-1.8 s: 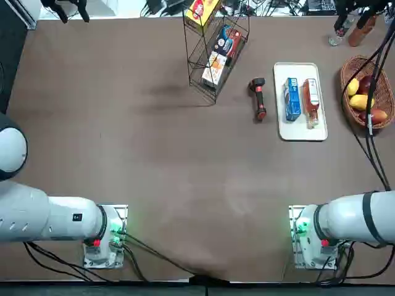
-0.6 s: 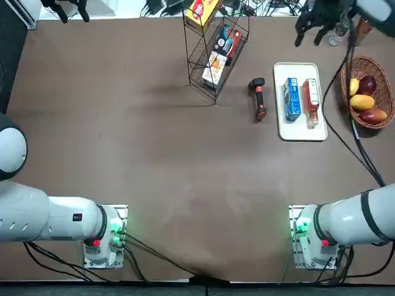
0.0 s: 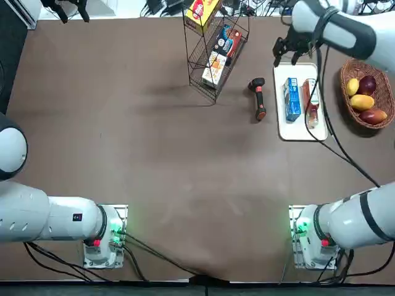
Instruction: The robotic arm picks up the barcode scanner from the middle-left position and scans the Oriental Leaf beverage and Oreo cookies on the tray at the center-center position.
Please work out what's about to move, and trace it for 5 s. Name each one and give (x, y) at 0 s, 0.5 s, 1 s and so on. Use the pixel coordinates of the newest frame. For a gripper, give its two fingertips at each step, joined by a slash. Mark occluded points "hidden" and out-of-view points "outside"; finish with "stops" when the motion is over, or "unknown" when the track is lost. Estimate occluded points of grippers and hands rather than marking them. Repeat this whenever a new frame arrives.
black and red barcode scanner: (259, 98) (259, 98) (259, 98) (259, 98) (259, 98) (259, 98) (259, 99) (262, 96) (283, 82) (291, 83) (300, 84)
right gripper: (276, 66)/(293, 64) (264, 76)/(281, 75) (253, 86)/(270, 85) (251, 92)/(267, 92) (252, 94)/(267, 94) (251, 96)/(266, 95) (254, 96)/(262, 96) (257, 94)/(265, 94) (279, 80)/(287, 80) (287, 82)/(295, 81) (294, 83)/(303, 82)

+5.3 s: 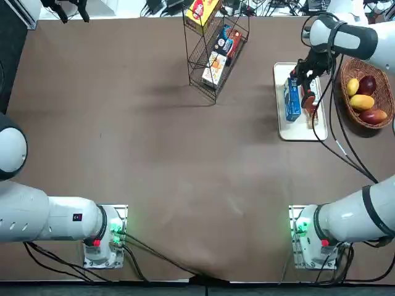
black and red barcode scanner: (305, 85) (305, 85) (305, 85) (313, 83) (322, 80) (328, 84) (327, 86) (322, 84) (306, 78) (285, 78) (272, 86)
right gripper: (299, 84)/(308, 83) (300, 84)/(308, 83) (300, 84)/(309, 83) (307, 81)/(316, 80) (316, 78)/(325, 77) (322, 82)/(331, 80) (321, 84)/(330, 82) (315, 82)/(324, 80) (300, 77)/(309, 75) (280, 77)/(289, 76) (267, 84)/(275, 84)

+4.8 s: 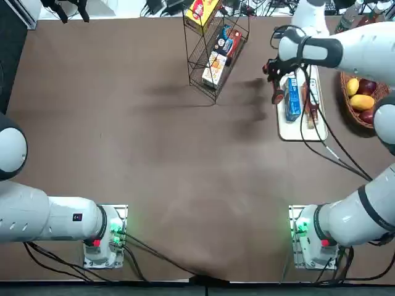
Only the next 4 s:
black and red barcode scanner: (275, 82) (268, 89) (267, 96) stops
right gripper: (270, 81)/(279, 80) (263, 88)/(272, 88) (262, 94)/(271, 93) (260, 93)/(273, 94) (264, 81)/(281, 82) (281, 53)/(299, 54) (303, 33)/(323, 33) (324, 24)/(346, 24) (335, 23)/(357, 23)

